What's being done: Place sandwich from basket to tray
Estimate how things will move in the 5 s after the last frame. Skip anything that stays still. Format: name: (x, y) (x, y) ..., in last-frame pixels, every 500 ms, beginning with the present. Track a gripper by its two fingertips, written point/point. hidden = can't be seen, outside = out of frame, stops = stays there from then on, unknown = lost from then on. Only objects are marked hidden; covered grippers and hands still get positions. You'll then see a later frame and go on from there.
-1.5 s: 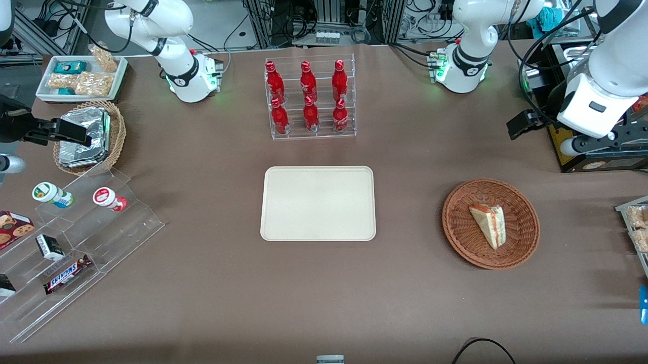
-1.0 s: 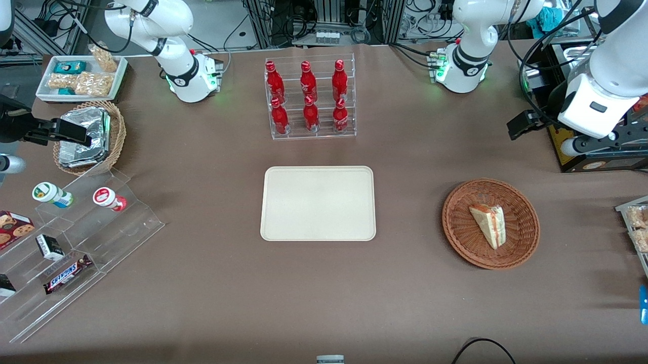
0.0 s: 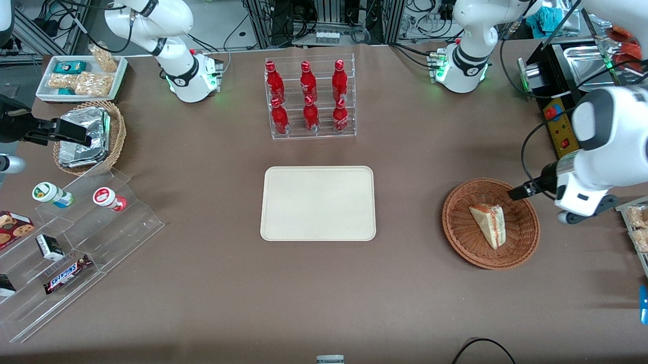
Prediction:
wrapped triangular sandwich: (490, 223) (490, 223) (490, 223) (490, 223) (490, 223) (490, 224) (488, 225) (484, 228) (429, 214) (369, 201) (333, 194)
gripper: (511, 195)/(538, 182) (495, 206)/(519, 194) (492, 211)/(516, 199) (483, 215)/(506, 203) (479, 219)/(502, 207) (477, 219)/(499, 208) (480, 217)/(492, 212) (483, 219)/(488, 217) (431, 198)/(437, 197) (363, 180)/(369, 180) (331, 178)/(337, 178)

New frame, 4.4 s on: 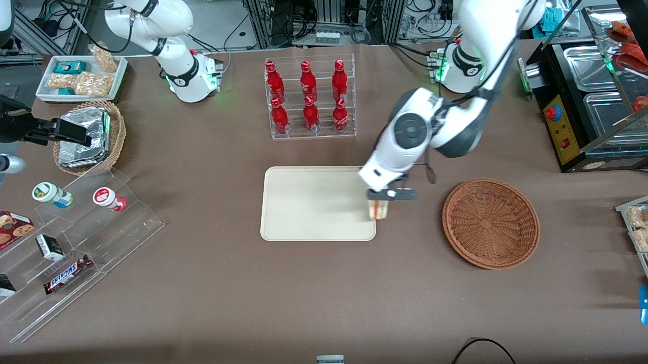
wrapped triangular sandwich: (378, 202) (334, 194) (328, 193) stops
gripper: (374, 182)/(380, 182) (333, 177)/(338, 177) (323, 178)/(330, 178) (316, 179)/(335, 178) (324, 189)/(352, 185) (396, 184)/(429, 177) (494, 157)/(532, 150) (534, 138)/(574, 132) (516, 132)/(556, 123) (518, 107)/(562, 102) (515, 117)/(558, 112)

